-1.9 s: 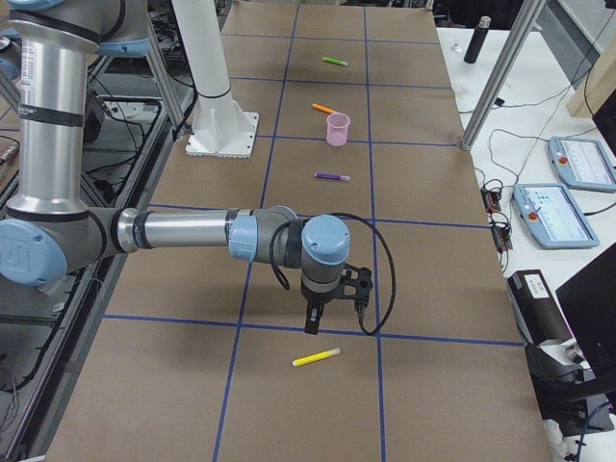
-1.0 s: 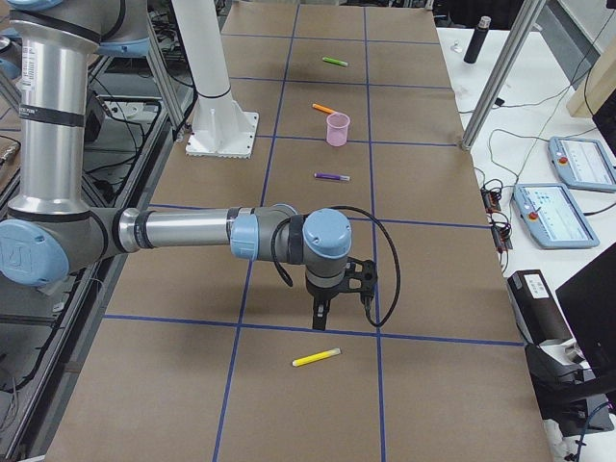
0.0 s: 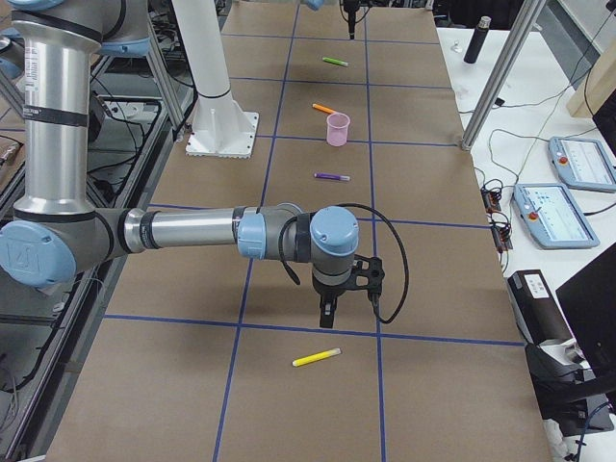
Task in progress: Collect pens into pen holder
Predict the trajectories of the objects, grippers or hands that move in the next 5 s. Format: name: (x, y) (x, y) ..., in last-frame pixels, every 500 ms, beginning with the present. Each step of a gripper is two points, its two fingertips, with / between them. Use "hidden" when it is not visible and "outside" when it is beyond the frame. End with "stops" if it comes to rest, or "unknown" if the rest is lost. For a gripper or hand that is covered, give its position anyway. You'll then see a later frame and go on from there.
green pen: (335, 62) (335, 62) (335, 62) (335, 62) (335, 62) (335, 62) (334, 61) (334, 58) (347, 54) (356, 52) (359, 53)
robot's left gripper: (352, 33)/(351, 43) (347, 53)/(345, 63) (347, 57)/(345, 67) (344, 61)/(342, 70) (343, 63)/(340, 70) (342, 66)/(340, 70) (340, 67)/(339, 69) (338, 63)/(338, 65) (350, 58)/(349, 60) (365, 53)/(365, 53) (366, 56)/(366, 56)
robot's right gripper: (330, 286)/(327, 321) (330, 286)/(327, 321) (330, 286)/(327, 321) (330, 287)/(327, 321) (330, 287)/(326, 322) (330, 287)/(327, 322) (331, 287)/(327, 322) (331, 287)/(329, 322) (330, 307)/(332, 343) (327, 336)/(335, 370) (322, 338)/(332, 369)

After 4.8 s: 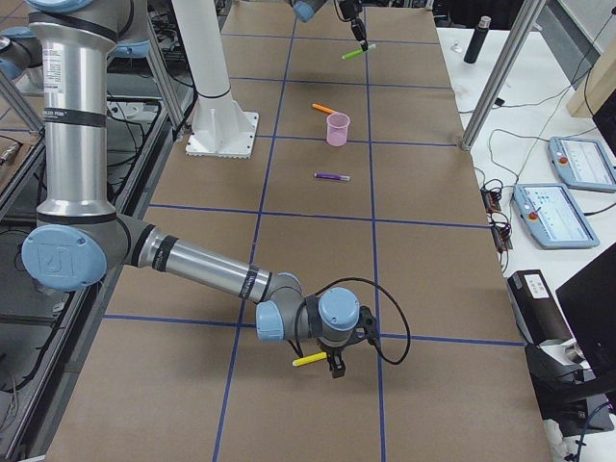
green pen: (359, 52) (358, 54) (358, 55) (358, 56) (358, 57) (358, 59) (357, 66) (352, 89) (351, 103) hidden hidden
yellow pen: (317, 357) (317, 357) (317, 357) (317, 357) (319, 353) (321, 346) (328, 338) (343, 325) (353, 312) (359, 296) (367, 279)
robot's left gripper: (366, 54)/(366, 54) (366, 57)/(365, 57) (366, 58)/(365, 58) (366, 58)/(365, 58) (366, 58)/(365, 58) (366, 58)/(365, 58) (363, 67)/(362, 67) (357, 93)/(355, 93) (360, 104)/(358, 105) (356, 112)/(354, 112) (354, 118)/(352, 118)
robot's right gripper: (324, 335)/(333, 368) (324, 340)/(335, 370) (326, 341)/(336, 368) (325, 343)/(334, 365) (326, 348)/(331, 361) (328, 350)/(330, 355) (337, 330)/(339, 335) (356, 318)/(358, 323) (364, 304)/(367, 309) (369, 294)/(371, 299) (372, 285)/(375, 290)

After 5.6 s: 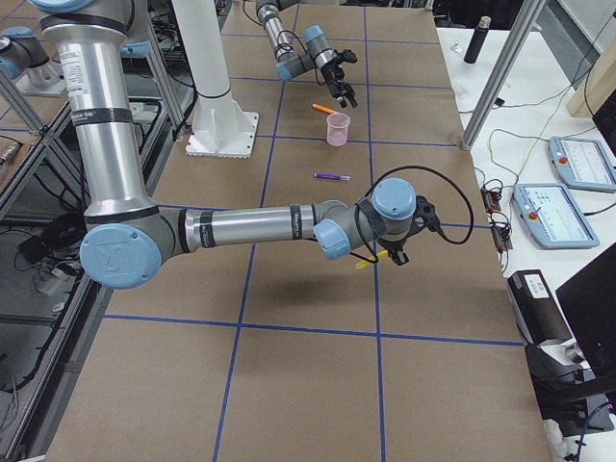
yellow pen: (376, 257) (380, 204) (384, 151) (373, 130) (359, 117) (352, 111) (348, 106) stops
robot's left gripper: (356, 110)/(346, 110) (368, 95)/(362, 97) (365, 81)/(362, 82) (352, 92)/(347, 96) (340, 99)/(334, 106) (331, 100)/(323, 109) (331, 103)/(323, 113) (332, 106)/(324, 115) (332, 111)/(326, 117) stops
robot's right gripper: (388, 247)/(391, 252) (399, 173)/(402, 178) (394, 139)/(397, 143) (378, 120)/(380, 124) (365, 110)/(367, 113) (355, 103)/(358, 107) stops

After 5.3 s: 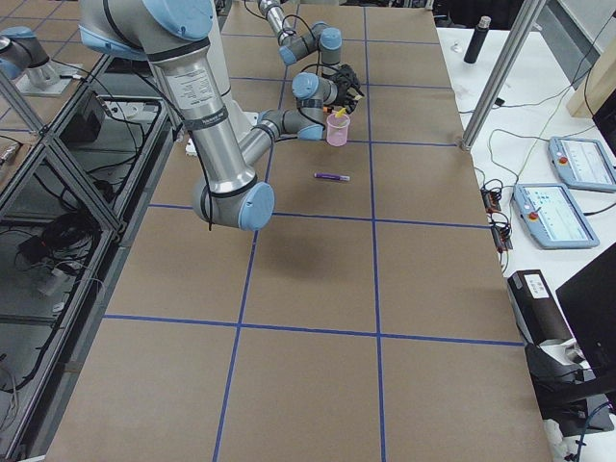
yellow pen: (348, 107) (346, 109) (344, 112) (340, 125) hidden hidden hidden hidden hidden hidden hidden
robot's left gripper: (331, 113)/(330, 115) (340, 100)/(339, 101) (345, 95)/(343, 96) (349, 85)/(348, 87) (358, 73)/(356, 74) (365, 79)/(364, 78) (357, 98)/(356, 98) (353, 107)/(352, 107) (352, 112)/(351, 112) (352, 110)/(346, 108) (361, 86)/(354, 86)
robot's right gripper: (354, 99)/(356, 103) (353, 100)/(355, 104) (349, 103)/(351, 108) (343, 99)/(350, 114) (344, 110)/(348, 130) (344, 133)/(343, 152) (344, 146)/(342, 164) (344, 148)/(341, 165) (344, 148)/(341, 166) (344, 150)/(341, 167) (341, 160)/(339, 176)

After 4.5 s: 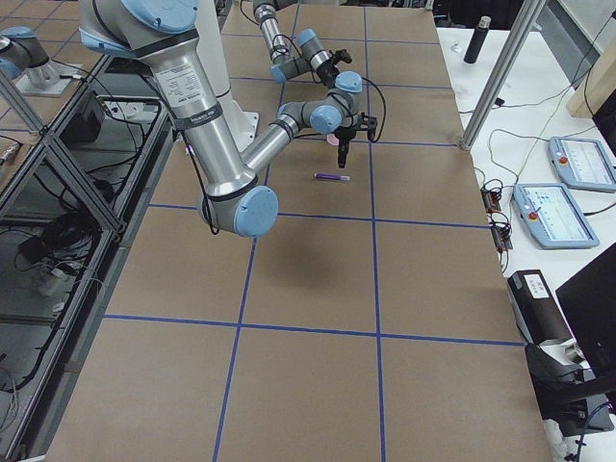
purple pen: (332, 177) (332, 177) (332, 177) (332, 177) (332, 176) (332, 175) (347, 148) (363, 116) (355, 112) (347, 109) (344, 112)
robot's left gripper: (352, 109)/(346, 108) (361, 86)/(355, 85) (367, 69)/(362, 69) (367, 68)/(362, 68) (367, 68)/(363, 69) (368, 68)/(363, 69) (371, 63)/(365, 65) (370, 57)/(364, 62) (371, 43)/(366, 52) (371, 37)/(365, 47) (370, 38)/(365, 49)
robot's right gripper: (344, 150)/(341, 167) (341, 160)/(339, 176) (340, 167)/(338, 182) (339, 171)/(338, 184) (338, 174)/(337, 182) (337, 176)/(337, 179) (352, 149)/(352, 152) (370, 108)/(371, 112) (360, 93)/(361, 97) (349, 101)/(351, 105) (348, 107)/(350, 111)

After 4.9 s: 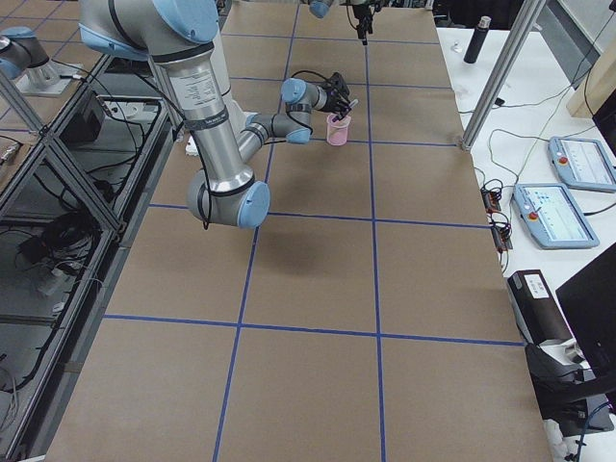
robot's left gripper: (370, 38)/(365, 48) (371, 37)/(366, 48) (376, 18)/(373, 29) (376, 2)/(376, 13) outside/(370, 9) outside/(352, 3) outside/(345, 4) stops
robot's right gripper: (348, 107)/(350, 110) (344, 96)/(351, 110) (348, 105)/(354, 123) (374, 150)/(376, 170) (381, 224)/(385, 250) (362, 295)/(363, 328) (339, 306)/(335, 341) (331, 284)/(324, 319) stops

